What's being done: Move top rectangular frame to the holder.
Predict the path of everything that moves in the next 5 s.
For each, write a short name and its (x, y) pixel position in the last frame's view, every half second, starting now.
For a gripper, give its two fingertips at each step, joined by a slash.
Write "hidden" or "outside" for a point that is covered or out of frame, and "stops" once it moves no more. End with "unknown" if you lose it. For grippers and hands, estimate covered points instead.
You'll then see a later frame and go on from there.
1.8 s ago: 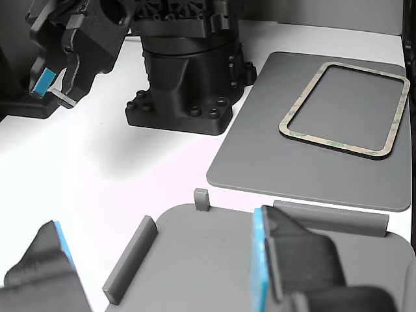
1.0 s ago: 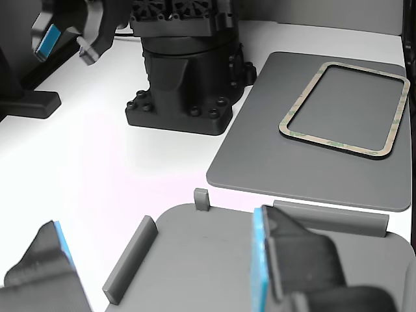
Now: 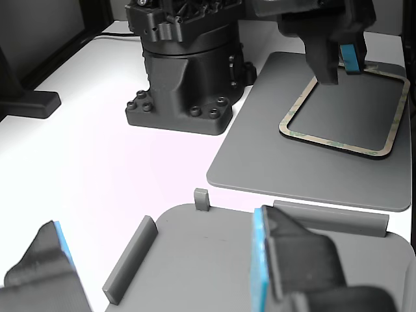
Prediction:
rectangular frame with adhesive backing: (350, 107) (350, 107) (350, 107) (350, 107) (350, 107) (350, 107) (356, 102) (366, 92) (376, 82) (347, 143) (312, 212)
left gripper: (329, 84)/(354, 73) (354, 124)/(373, 110) (356, 140)/(372, 125) (351, 149)/(366, 133) (348, 156)/(360, 141) (348, 156)/(357, 144) (339, 145)/(349, 136) (325, 128)/(338, 121) (311, 111)/(327, 106) (239, 161)/(257, 160) (163, 219)/(183, 223)

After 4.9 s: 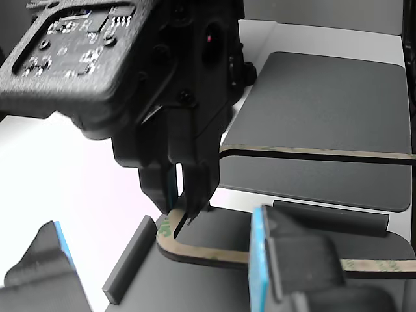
rectangular frame with adhesive backing: (317, 205) (294, 240) (275, 267) (271, 268) (272, 273) (273, 279) (274, 281) stops
left gripper: (169, 213)/(190, 217) (138, 242)/(157, 247) (113, 264)/(130, 271) (113, 263)/(129, 270) (114, 268)/(129, 275) (116, 275)/(130, 281) (92, 259)/(116, 273) (61, 237)/(98, 261) (36, 212)/(82, 242) (37, 171)/(79, 194) (38, 130)/(75, 145)

